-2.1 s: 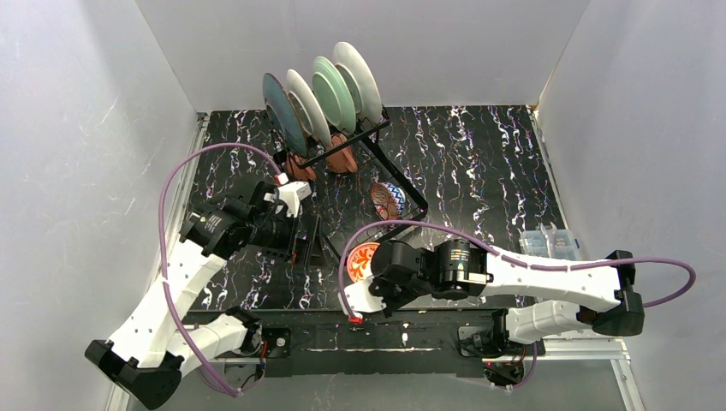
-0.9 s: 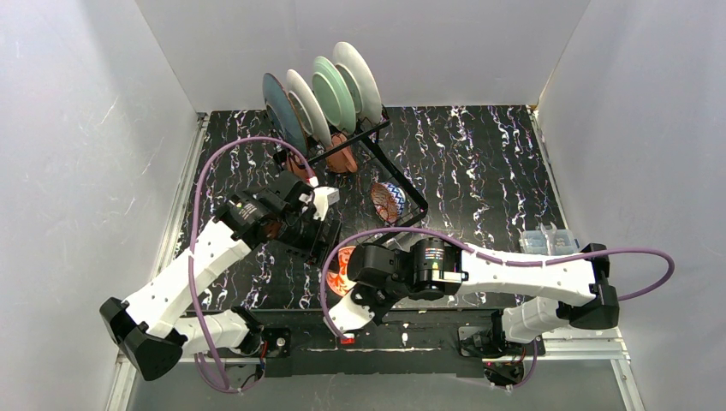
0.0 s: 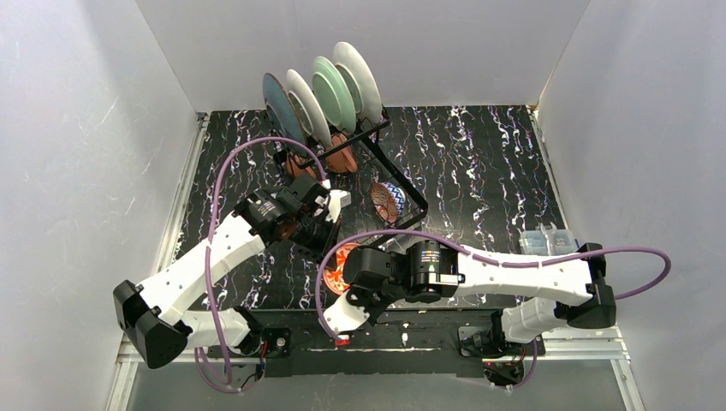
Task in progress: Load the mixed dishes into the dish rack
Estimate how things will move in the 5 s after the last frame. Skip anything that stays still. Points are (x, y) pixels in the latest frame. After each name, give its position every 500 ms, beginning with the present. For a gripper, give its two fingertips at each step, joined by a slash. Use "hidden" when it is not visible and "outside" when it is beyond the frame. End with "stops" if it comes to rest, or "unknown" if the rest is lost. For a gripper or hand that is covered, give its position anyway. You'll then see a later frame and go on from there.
orange and white patterned bowl: (345, 270) (343, 270) (338, 268) (333, 261) (329, 251) (332, 241) (336, 233) stops
robot's left gripper: (334, 267)/(335, 268) (331, 267)/(333, 268) (322, 263)/(324, 264) (314, 256)/(316, 257) (314, 250)/(316, 250) (322, 241)/(324, 241) (331, 234)/(332, 234) stops
robot's right gripper: (361, 291)/(359, 288) (362, 289)/(351, 267) (365, 237)/(374, 202) (383, 210)/(406, 186) (381, 212)/(407, 197) (374, 222)/(395, 216) (367, 222)/(379, 222) (359, 228)/(366, 225) (357, 230)/(366, 227) stops

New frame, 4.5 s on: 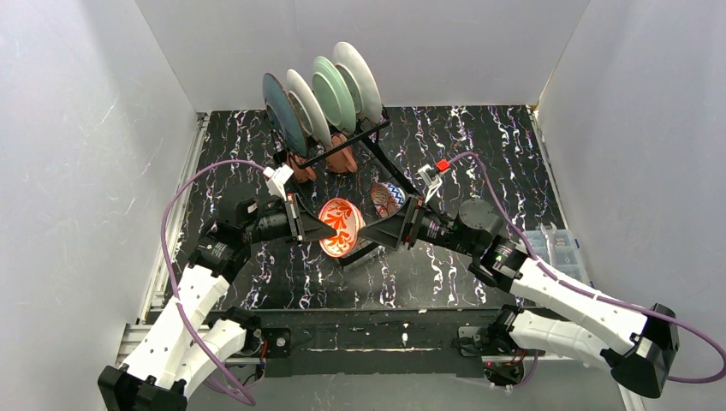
orange and white patterned bowl: (341, 227) (340, 229) (338, 230) (337, 231) (336, 229) (337, 228) (344, 224) (355, 214) (363, 206) (369, 199) (366, 201)
robot's left gripper: (335, 231)/(336, 231) (335, 230)/(336, 230) (332, 233)/(333, 233) (330, 234)/(331, 234) (330, 232)/(331, 232) (330, 232)/(333, 231) (320, 234)/(334, 231) (298, 234)/(325, 234) (293, 244)/(321, 246) (300, 255)/(325, 257) (303, 258)/(327, 261)
robot's right gripper: (358, 230)/(367, 225) (354, 233)/(362, 227) (347, 236)/(357, 231) (345, 236)/(355, 231) (346, 232)/(355, 229) (347, 231)/(356, 228) (351, 228)/(366, 223) (349, 218)/(370, 207) (361, 208)/(381, 193) stops

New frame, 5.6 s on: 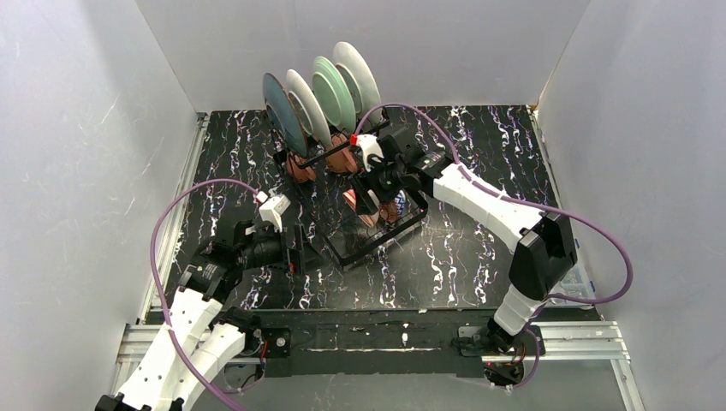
orange and white patterned bowl: (363, 205) (362, 205) (365, 207) (363, 213) (361, 216) stops
robot's right gripper: (358, 210)/(373, 195) (357, 207)/(372, 194) (359, 208)/(375, 195) (359, 214)/(374, 201) (355, 217)/(370, 204) (353, 222)/(368, 211) (352, 223)/(367, 212) (351, 223)/(367, 212) (350, 224)/(370, 211) (352, 220)/(373, 205) (349, 213)/(371, 198)

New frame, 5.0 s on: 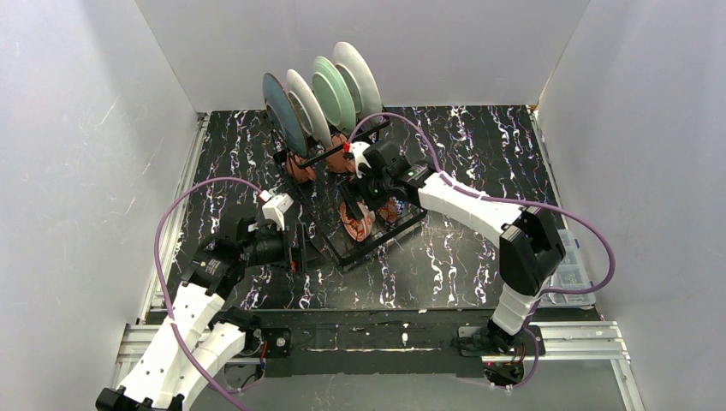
orange and white patterned bowl: (357, 220) (357, 220) (357, 220) (357, 220) (357, 220) (357, 220) (357, 220) (357, 220) (356, 222) (357, 231) (362, 238)
black wire dish rack: (351, 187) (351, 187) (351, 187) (351, 187) (351, 187) (351, 187) (351, 187) (351, 187) (351, 188) (358, 187) (368, 191)
blue patterned bowl: (388, 201) (388, 201) (388, 201) (388, 201) (388, 201) (388, 201) (388, 201) (388, 201) (387, 204) (392, 218) (399, 230)
dark blue plate: (285, 115) (285, 115) (285, 115) (285, 115) (285, 115) (285, 115) (285, 115) (285, 115) (285, 115) (296, 115) (311, 116)
white plate: (309, 109) (309, 109) (309, 109) (309, 109) (309, 109) (309, 109) (309, 109) (309, 109) (310, 110) (322, 112) (338, 116)
mint green plate: (334, 95) (334, 95) (334, 95) (334, 95) (334, 95) (334, 95) (334, 95) (334, 95) (336, 98) (350, 103) (368, 109)
large off-white plate: (357, 83) (357, 83) (357, 83) (357, 83) (357, 83) (357, 83) (357, 83) (357, 83) (360, 85) (376, 94) (396, 104)
terracotta mug: (298, 167) (298, 167) (298, 167) (298, 167) (298, 167) (298, 167) (298, 167) (298, 167) (298, 167) (312, 166) (327, 167)
terracotta mug: (340, 156) (340, 156) (340, 156) (340, 156) (340, 156) (340, 156) (340, 156) (340, 156) (341, 157) (354, 162) (369, 169)
robot's left gripper: (306, 257)/(329, 260) (306, 257)/(329, 260) (303, 256)/(328, 257) (297, 254)/(324, 249) (305, 249)/(326, 242) (315, 240)/(330, 235) (319, 239)/(331, 235) (323, 238)/(330, 236) (323, 237)/(328, 236) (318, 240)/(322, 239) (316, 238)/(319, 237)
robot's right gripper: (349, 214)/(371, 198) (351, 209)/(374, 193) (360, 188)/(384, 172) (392, 167)/(414, 157) (403, 172)/(419, 167) (403, 183)/(415, 180) (403, 186)/(411, 184) (405, 185)/(407, 185) (406, 186)/(407, 185) (409, 195)/(410, 195) (419, 213)/(420, 213)

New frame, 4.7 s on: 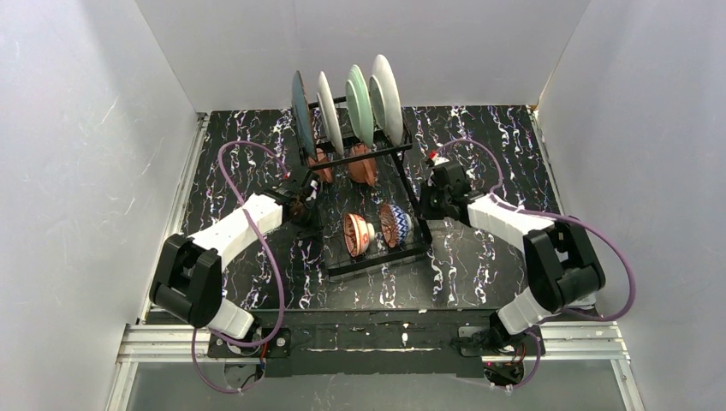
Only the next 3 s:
orange and white patterned bowl: (358, 235) (366, 240) (370, 244) (366, 242) (361, 241) stops
black wire dish rack: (363, 188) (373, 193) (380, 195) (376, 193) (373, 190) stops
blue patterned bowl: (395, 225) (404, 234) (409, 239) (404, 239) (399, 238) stops
dark blue plate: (303, 115) (317, 117) (326, 119) (323, 117) (320, 116) stops
white plate: (330, 114) (344, 118) (354, 120) (350, 118) (347, 116) stops
mint green plate: (360, 106) (375, 112) (385, 116) (382, 114) (379, 113) stops
large off-white plate: (387, 100) (403, 107) (414, 112) (410, 112) (407, 112) stops
terracotta mug: (320, 166) (333, 169) (341, 170) (339, 168) stops
terracotta mug: (362, 166) (376, 172) (384, 176) (381, 174) stops
robot's left gripper: (316, 238)/(319, 238) (305, 229)/(306, 229) (302, 228)/(303, 228) (296, 232)/(297, 232) (289, 236)/(296, 235) (271, 229)/(304, 228) (258, 223)/(295, 221)
robot's right gripper: (419, 213)/(420, 213) (433, 228)/(435, 228) (432, 230)/(433, 230) (420, 230)/(421, 230) (413, 223)/(424, 224) (405, 200)/(435, 200) (416, 197)/(448, 193)

